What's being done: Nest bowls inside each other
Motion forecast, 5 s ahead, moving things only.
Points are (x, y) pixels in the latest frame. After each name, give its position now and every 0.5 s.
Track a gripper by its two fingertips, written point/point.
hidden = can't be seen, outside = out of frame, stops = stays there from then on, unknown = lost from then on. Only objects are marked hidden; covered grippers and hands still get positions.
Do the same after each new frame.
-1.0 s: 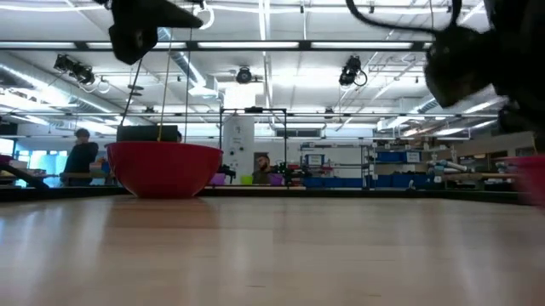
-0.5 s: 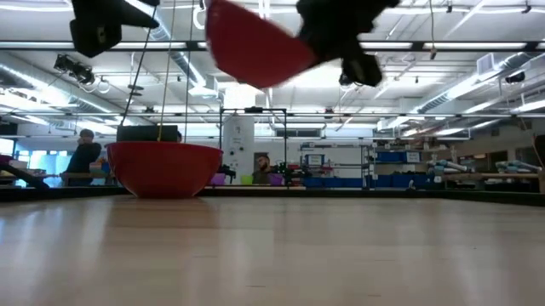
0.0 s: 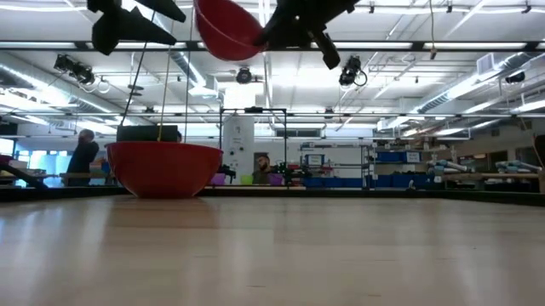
small red bowl: (228, 28) (252, 25) (246, 23) (227, 51) (202, 104) (178, 149) hidden hidden hidden hidden hidden
robot's left gripper: (176, 40)/(184, 19) (206, 38)/(221, 16) (217, 33)/(226, 21) (211, 53)/(212, 53) (187, 104)/(187, 104) (159, 145)/(160, 145) (147, 158)/(162, 153) (175, 98)/(185, 88) (174, 44)/(177, 30) (191, 55)/(188, 40) (173, 14)/(172, 11)
robot's right gripper: (254, 48)/(255, 50) (277, 39)/(280, 40) (272, 29)/(275, 31) (258, 33)/(271, 48) (265, 82)/(278, 94) (277, 101)/(288, 110) (286, 107)/(295, 117) (262, 76)/(267, 90) (258, 9)/(258, 14) outside outside

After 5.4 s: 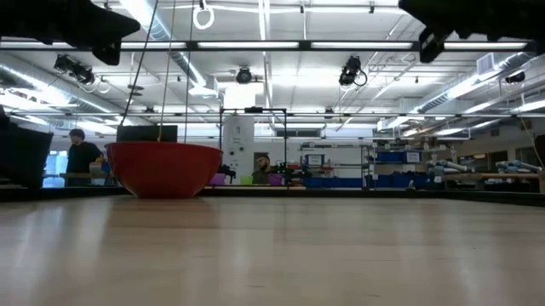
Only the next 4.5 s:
robot's left gripper: (138, 27)/(138, 26) (132, 40)/(132, 40) (144, 56)/(144, 56) (133, 62)/(133, 62) (136, 71)/(136, 71) stops
robot's right gripper: outside (421, 22)/(421, 22) (441, 16)/(441, 16) (432, 27)/(432, 27) (428, 43)/(428, 43) (429, 54)/(429, 55) stops

